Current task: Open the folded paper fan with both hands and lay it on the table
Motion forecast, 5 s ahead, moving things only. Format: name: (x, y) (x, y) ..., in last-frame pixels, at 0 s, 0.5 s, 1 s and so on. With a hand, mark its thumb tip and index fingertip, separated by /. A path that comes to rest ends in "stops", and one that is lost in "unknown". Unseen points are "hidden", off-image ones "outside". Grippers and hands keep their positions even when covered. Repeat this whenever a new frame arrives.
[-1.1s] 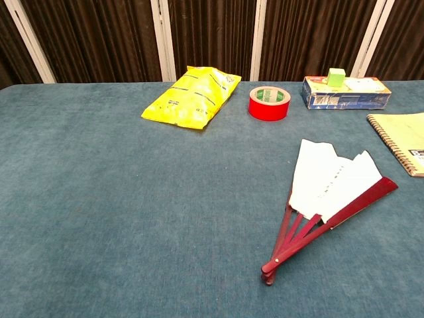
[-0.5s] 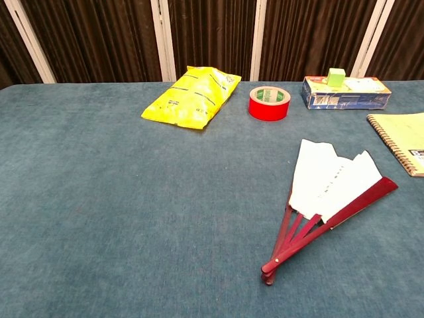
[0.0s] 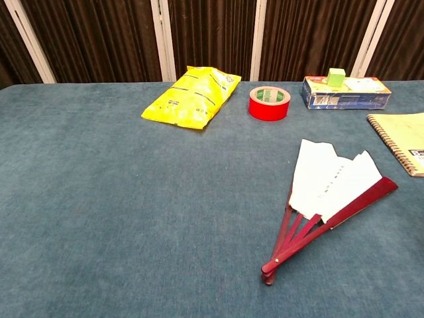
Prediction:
paper folding fan with dark red ribs: (328, 199) (328, 199) (328, 199) (328, 199) (327, 199) (325, 194) (324, 190) (317, 173) (298, 145) (253, 111) (184, 87)
right robot hand: outside (415, 227)/(384, 169) (380, 223)/(356, 172) (365, 229)/(349, 193) (352, 229)/(342, 203) (345, 212)/(340, 197) (344, 200)/(340, 190) (334, 177)/(333, 168) (311, 137)/(313, 127) (255, 87)/(254, 72) (187, 52)/(187, 33)

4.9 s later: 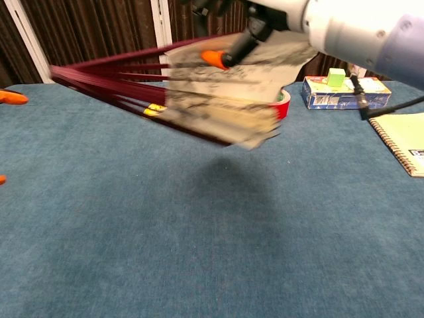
paper folding fan with dark red ribs: (200, 87) (140, 81) (125, 76) (132, 77) (139, 73) (158, 52) (192, 61) (193, 76) (191, 89) (170, 123) (162, 144)
left robot hand: (5, 179)/(27, 100) (51, 177)/(64, 114) (85, 178)/(95, 126) (108, 175)/(114, 138) (129, 164)/(125, 149) (95, 130)/(94, 114) (53, 99)/(41, 84) (54, 99)/(43, 85) (56, 104)/(47, 93) (56, 116)/(52, 104) (50, 159)/(76, 112)
right robot hand: (202, 55)/(202, 38) (141, 36)/(141, 14) (122, 21)/(123, 0) (137, 19)/(138, 0) (158, 19)/(158, 0) (229, 0)/(227, 0) (271, 8)/(270, 0) (283, 42)/(285, 29) (292, 71)/(294, 58) (337, 107)/(316, 61) (382, 107)/(356, 59)

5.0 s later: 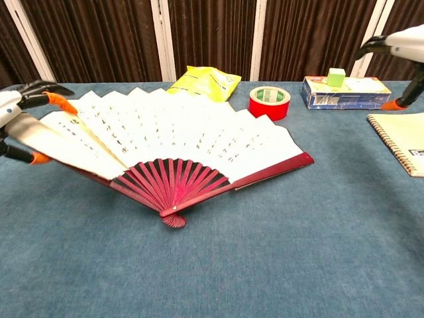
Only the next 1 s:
paper folding fan with dark red ribs: (162, 144) (164, 161) (167, 164)
left robot hand: (50, 159)/(76, 112) (19, 184)/(61, 113) outside
right robot hand: (382, 107)/(356, 59) (390, 105)/(362, 58) (394, 102)/(368, 43)

